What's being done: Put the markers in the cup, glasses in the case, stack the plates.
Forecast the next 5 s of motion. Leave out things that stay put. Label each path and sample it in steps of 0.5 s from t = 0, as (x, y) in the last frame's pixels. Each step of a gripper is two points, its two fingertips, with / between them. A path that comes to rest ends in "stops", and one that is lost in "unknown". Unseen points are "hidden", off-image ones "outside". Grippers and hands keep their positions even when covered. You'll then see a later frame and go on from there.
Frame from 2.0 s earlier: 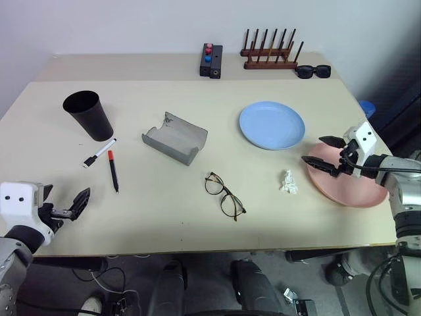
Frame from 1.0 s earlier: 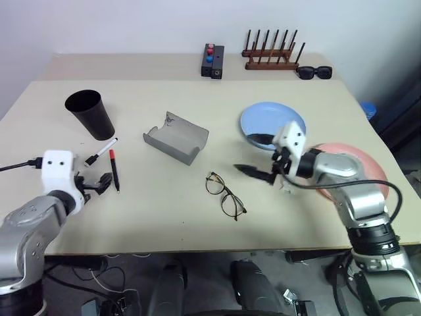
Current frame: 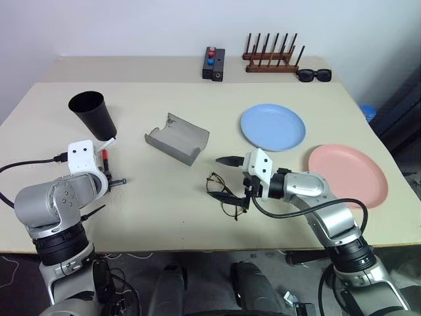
black marker with red cap: (108, 171) (114, 140) (62, 62) (61, 61) (72, 76) (90, 92) hidden (95, 116) stops
white marker with black cap: (100, 153) (100, 153) (100, 153) (100, 153) hidden hidden (100, 153) (87, 153) (87, 153) (93, 151) (98, 151)
left gripper: (111, 173)/(105, 172) (117, 148)/(112, 148) (70, 83)/(64, 83) (69, 79)/(64, 80) (80, 88)/(68, 91) (97, 90)/(58, 97) (86, 82)/(44, 89) (72, 115)/(34, 114) (93, 150)/(62, 145) (101, 156)/(84, 153) (109, 159)/(103, 156)
right gripper: (207, 192)/(215, 160) (201, 190)/(210, 158) (191, 183)/(200, 150) (184, 171)/(195, 138) (182, 131)/(201, 102) (182, 133)/(202, 105) (182, 133)/(201, 105) (185, 136)/(205, 111) (187, 143)/(205, 117) (199, 158)/(214, 130) (204, 161)/(219, 134)

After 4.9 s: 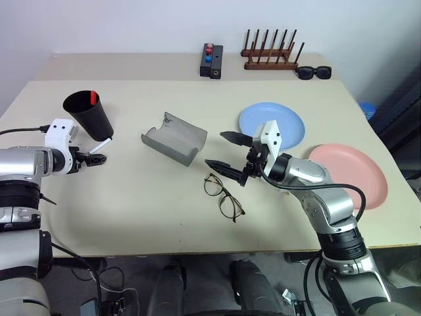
white marker with black cap: (96, 151) (105, 153) (114, 155) (125, 153) (135, 145) (100, 109) (64, 72) (64, 72) (85, 92) hidden hidden
left gripper: (107, 159)/(101, 156) (117, 161)/(113, 158) (128, 163)/(125, 160) (129, 161)/(126, 158) (133, 155)/(131, 152) (101, 121)/(98, 120) (70, 88)/(66, 89) (70, 87)/(65, 88) (84, 90)/(55, 94) (94, 86)/(49, 91) (150, 138)/(125, 124)
right gripper: (205, 161)/(220, 134) (203, 161)/(218, 133) (201, 161)/(216, 132) (201, 162)/(215, 133) (200, 163)/(214, 134) (186, 150)/(202, 121) (172, 138)/(191, 107) (169, 135)/(188, 105) (169, 136)/(188, 105) (169, 137)/(187, 106) (193, 151)/(208, 121)

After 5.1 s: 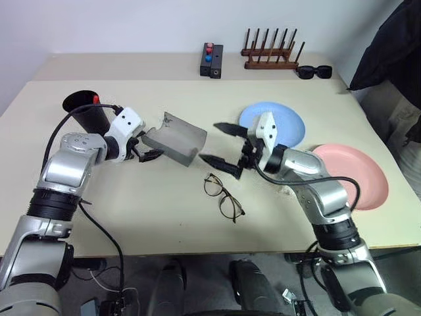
grey glasses case: (175, 139) (174, 140) (165, 135) (164, 164) (165, 170) (165, 170) (165, 170) (165, 170) (164, 171) (161, 172) (160, 172)
round-framed eyeglasses: (225, 196) (225, 196) (225, 196) (225, 196) (225, 196) (225, 196) (225, 195) (225, 193) (206, 182) (158, 164) (159, 169)
left gripper: (164, 151)/(145, 132) (166, 157)/(156, 137) (164, 152)/(160, 145) (156, 184)/(155, 178) (157, 195)/(158, 180) (157, 186)/(151, 163) (166, 208)/(156, 184) (176, 217)/(167, 191) (159, 211)/(147, 188) (120, 202)/(102, 186) (115, 203)/(95, 188)
right gripper: (199, 155)/(213, 124) (218, 185)/(228, 153) (222, 182)/(234, 151) (222, 185)/(232, 153) (218, 190)/(226, 158) (220, 188)/(234, 165) (221, 194)/(234, 177) (225, 187)/(229, 184) (206, 177)/(209, 174) (158, 157)/(160, 154) (159, 163)/(161, 160)

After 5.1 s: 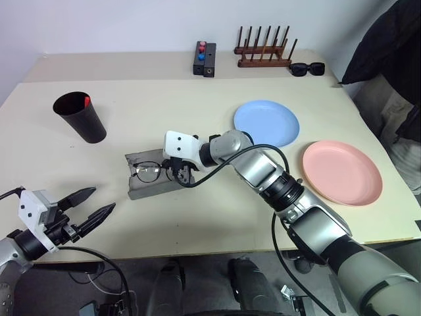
grey glasses case: (160, 172) (160, 172) (161, 176) (161, 180) (162, 186) (164, 190) (167, 195) stops
round-framed eyeglasses: (162, 172) (160, 178) (161, 179) (161, 180) (162, 185) hidden hidden hidden hidden hidden hidden
blue plate: (272, 126) (272, 126) (272, 126) (272, 126) (272, 126) (272, 124) (273, 123) (283, 111) (310, 118) (351, 173) (353, 176)
left gripper: (116, 203)/(96, 188) (116, 189)/(96, 177) (127, 168)/(116, 163) (145, 165)/(138, 161) (161, 172)/(157, 169) (176, 172)/(172, 169) (190, 171)/(187, 169) (197, 169)/(195, 166) (196, 166)/(194, 163) (210, 172)/(208, 169) (209, 171)/(207, 168)
right gripper: (162, 165)/(164, 162) (165, 162)/(168, 147) (181, 169)/(183, 153) (201, 177)/(204, 161) (218, 184)/(221, 167) (236, 168)/(239, 155) (254, 152)/(256, 143) (269, 140)/(272, 136) (293, 147)/(297, 142) (323, 191)/(330, 176) (284, 189)/(292, 169)

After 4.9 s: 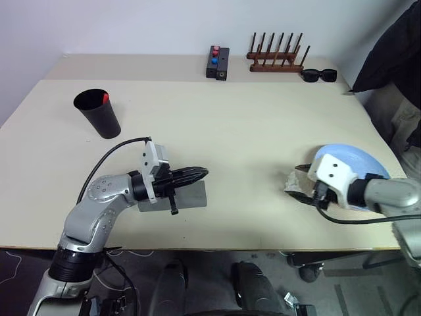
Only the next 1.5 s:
crumpled white tissue: (288, 183) (297, 179) (321, 165) (334, 179)
left gripper: (209, 172)/(207, 169) (208, 167)/(206, 165) (197, 167)/(195, 164) (168, 171)/(166, 169)
right gripper: (284, 191)/(294, 167) (288, 176)/(291, 169) (312, 156)/(315, 150) (319, 160)/(330, 143)

